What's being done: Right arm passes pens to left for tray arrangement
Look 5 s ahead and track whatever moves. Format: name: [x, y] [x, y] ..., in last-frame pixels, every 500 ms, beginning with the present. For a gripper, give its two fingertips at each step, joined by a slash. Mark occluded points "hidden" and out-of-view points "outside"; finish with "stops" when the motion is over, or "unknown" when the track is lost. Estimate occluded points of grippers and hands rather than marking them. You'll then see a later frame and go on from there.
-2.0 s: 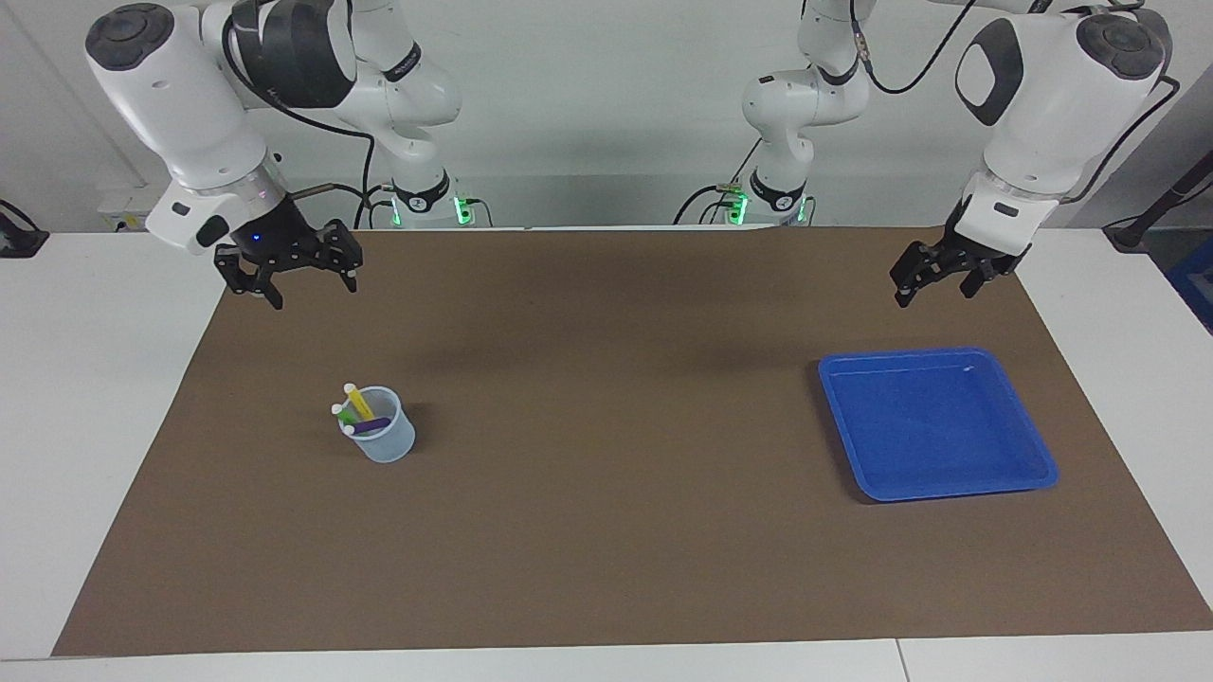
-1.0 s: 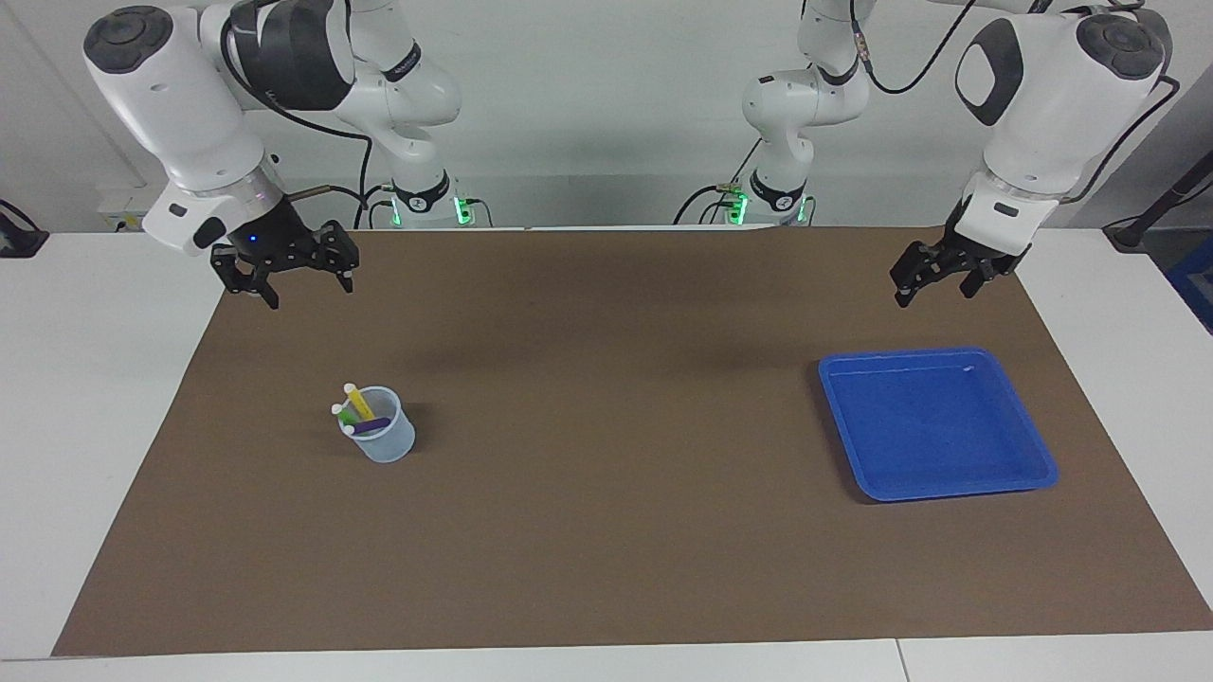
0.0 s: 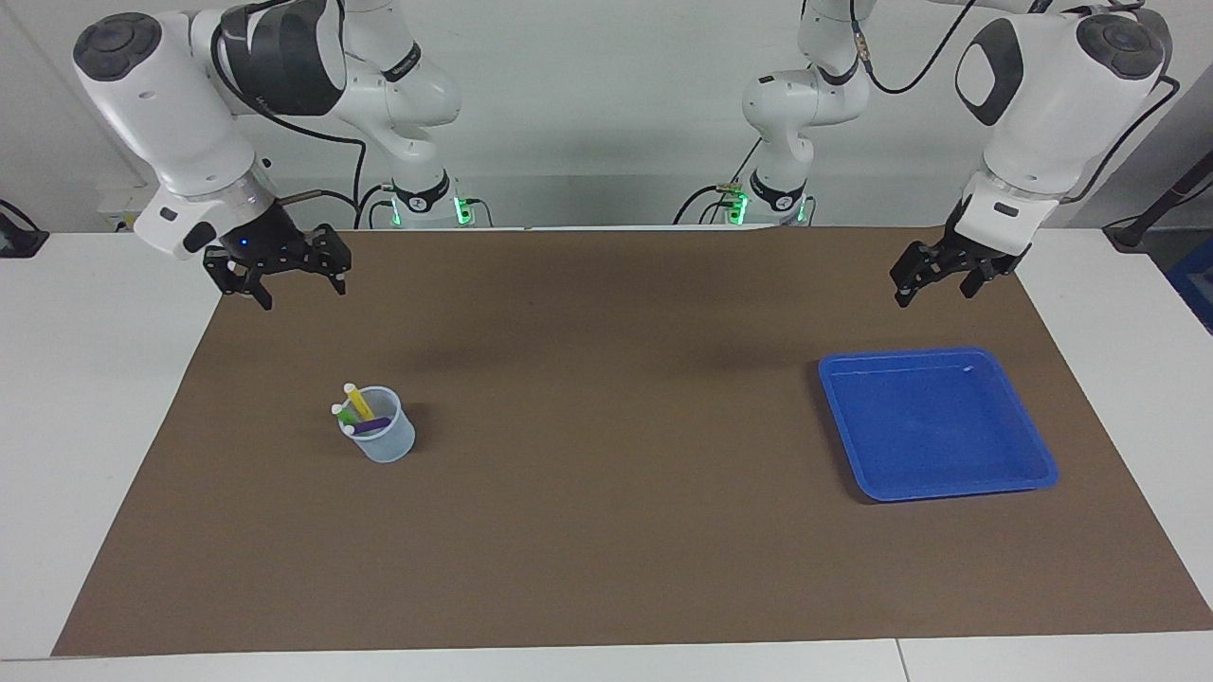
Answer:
robot's right gripper: [272, 304]/[340, 290] [271, 305]/[340, 291] [272, 307]/[340, 294] [267, 321]/[336, 308] [274, 375]/[340, 361] [301, 418]/[361, 403] [324, 421]/[363, 411] [341, 424]/[370, 416] stops

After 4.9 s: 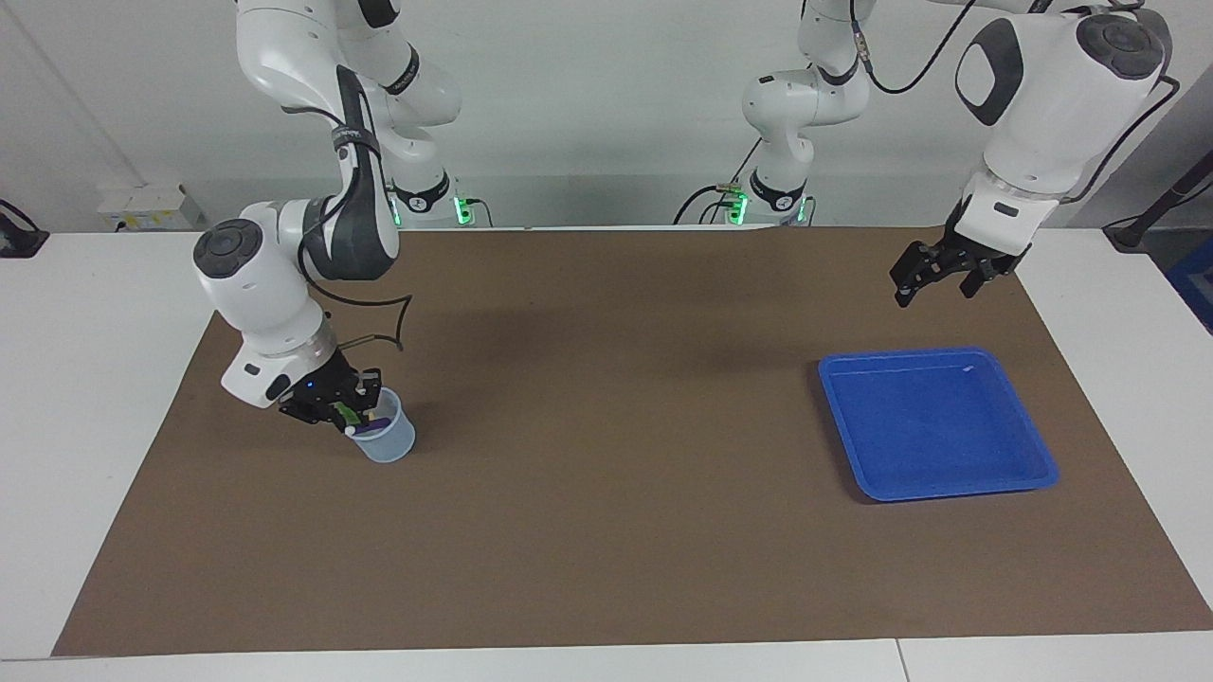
purple pen: [368, 426] [368, 426] [368, 426] [370, 426] [370, 426] [370, 426] [370, 426] [369, 426] [368, 428] [361, 418] [350, 392]
robot's right gripper: [345, 428]/[366, 423] [349, 428]/[363, 424] [352, 428]/[361, 425] [339, 430]/[371, 421] [328, 435]/[364, 426] [340, 438]/[369, 430] [346, 435]/[368, 429] [351, 434]/[365, 430] [352, 434]/[364, 431] [345, 424]/[358, 420] [328, 382]/[341, 379]

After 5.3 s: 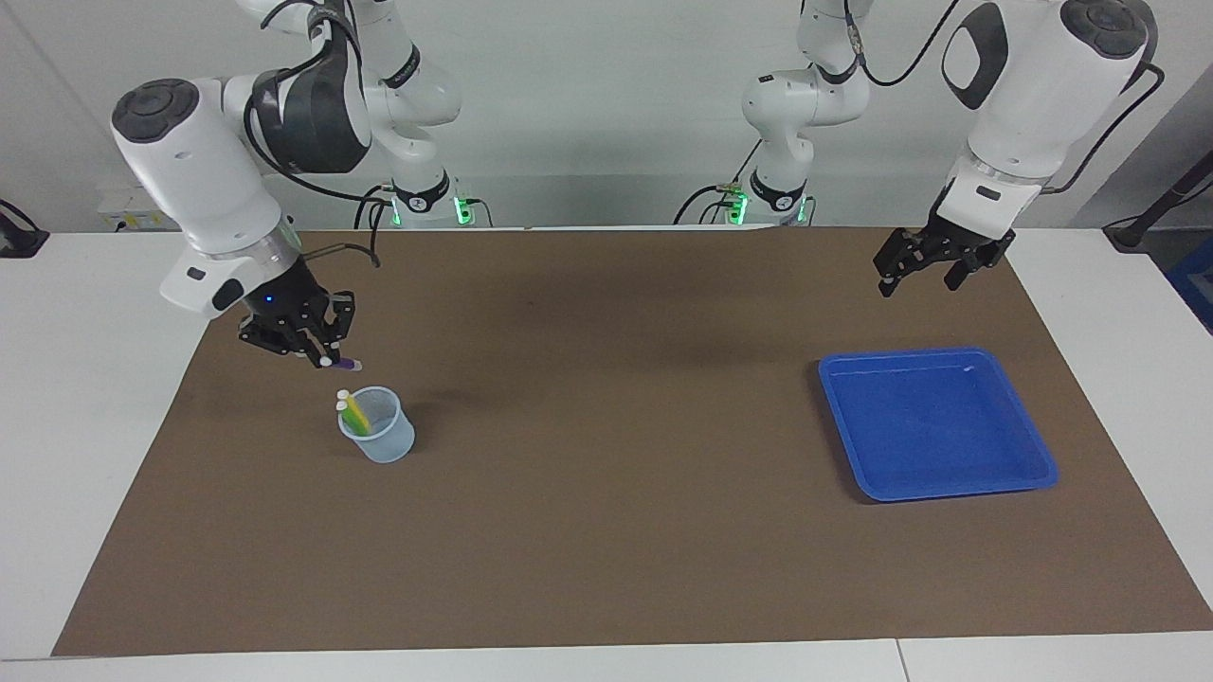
purple pen: [341, 364] [412, 321] [508, 300] [605, 299] [671, 301] [700, 300] [705, 299] [704, 299] [705, 298] [707, 297] [717, 294]
robot's left gripper: [883, 290]/[942, 285] [863, 282]/[902, 268] [827, 280]/[837, 244] [798, 285]/[794, 242] [765, 300]/[756, 253] [743, 317]/[731, 270] [722, 320]/[714, 281] [713, 315]/[709, 293] [715, 316]/[712, 305] [709, 310]/[707, 301] [709, 305]/[710, 297]
robot's right gripper: [320, 354]/[334, 350] [394, 318]/[408, 315] [486, 296]/[498, 294] [590, 297]/[601, 297] [656, 302]/[667, 303] [677, 297]/[688, 297] [677, 297]/[688, 298] [677, 298]/[688, 298] [680, 295]/[690, 295] [663, 295]/[698, 297] [619, 296]/[671, 301]

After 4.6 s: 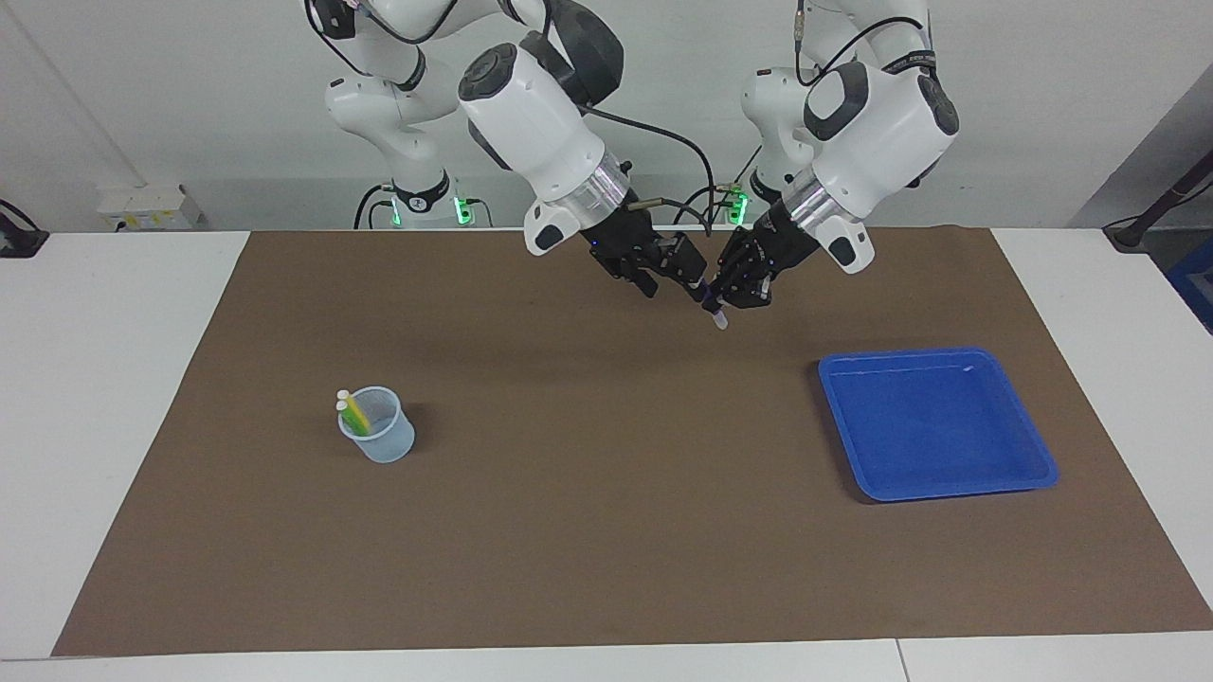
purple pen: [707, 297] [720, 293] [758, 297] [831, 308] [911, 345] [959, 378] [977, 401] [991, 418] [991, 427] stops
robot's left gripper: [709, 309]/[707, 301] [712, 304]/[713, 297] [763, 308]/[767, 303] [851, 322]/[859, 320] [912, 351]/[921, 350] [954, 380]/[963, 379] [978, 417]/[987, 416] [988, 425]/[998, 424] [988, 429]/[998, 429] stops
robot's right gripper: [656, 293]/[700, 297] [597, 297]/[650, 300] [467, 276]/[530, 269] [350, 260]/[417, 246] [308, 326]/[375, 310] [306, 398]/[370, 379] [320, 418]/[368, 403] [331, 421]/[367, 409] [338, 419]/[364, 410] stops

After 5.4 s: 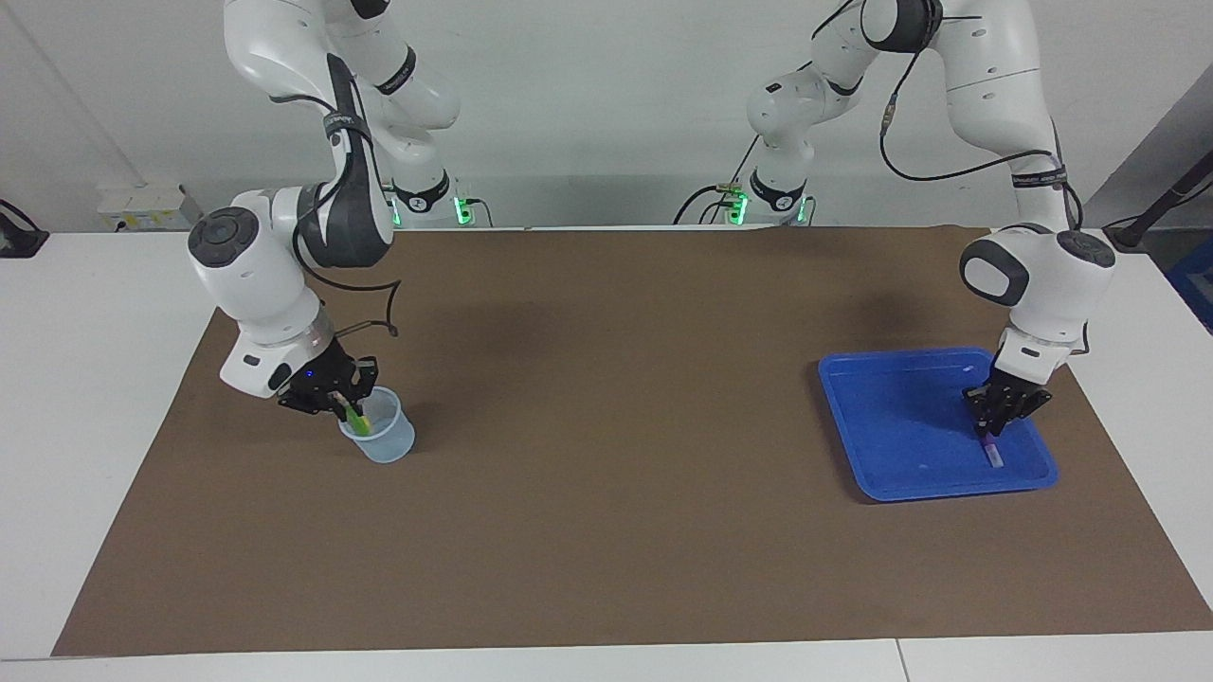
green pen: [360, 426] [357, 423] [343, 401] [333, 350] [434, 318] [564, 309] [623, 303] [669, 300] [697, 302] stops
robot's left gripper: [979, 435]/[998, 433] [970, 433]/[1021, 429] [968, 420]/[1023, 419] [935, 374]/[989, 370] [882, 323]/[937, 317] [878, 284]/[934, 279] [853, 282]/[883, 265] [817, 282]/[837, 250] [804, 277]/[818, 239] [814, 302]/[795, 254] [784, 315]/[764, 267]
robot's right gripper: [346, 417]/[358, 413] [346, 417]/[357, 413] [327, 396]/[339, 392] [314, 336]/[327, 332] [415, 297]/[427, 294] [544, 293]/[553, 293] [597, 290]/[605, 291] [641, 287]/[648, 288] [673, 288]/[680, 290] stops

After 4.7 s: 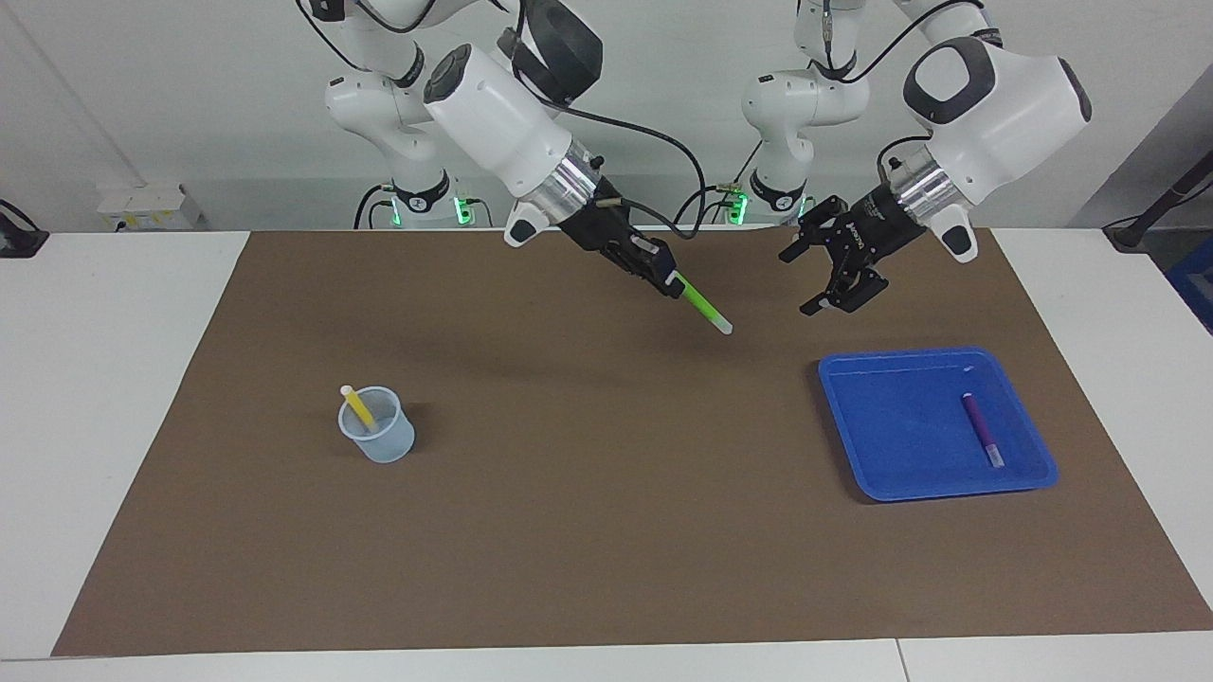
green pen: [701, 303] [701, 305] [701, 305] [701, 303] [704, 302] [705, 299] [711, 294] [726, 286] [766, 285] [837, 310] [902, 351]
robot's left gripper: [807, 311]/[786, 262] [760, 319]/[741, 272] [729, 318]/[713, 273] [715, 320]/[700, 284] [707, 321]/[698, 299] [703, 314]/[700, 306] [706, 314]/[702, 305] [726, 300]/[727, 293] [757, 295]/[763, 291] [833, 314]/[841, 313] [899, 360]/[908, 360]
robot's right gripper: [671, 291]/[678, 293] [670, 292]/[678, 294] [670, 292]/[678, 295] [675, 290]/[683, 292] [677, 289]/[685, 291] [677, 291]/[684, 293] [664, 289]/[688, 296] [583, 296]/[629, 305] [439, 327]/[499, 324] [328, 364]/[390, 352] [322, 383]/[376, 371]

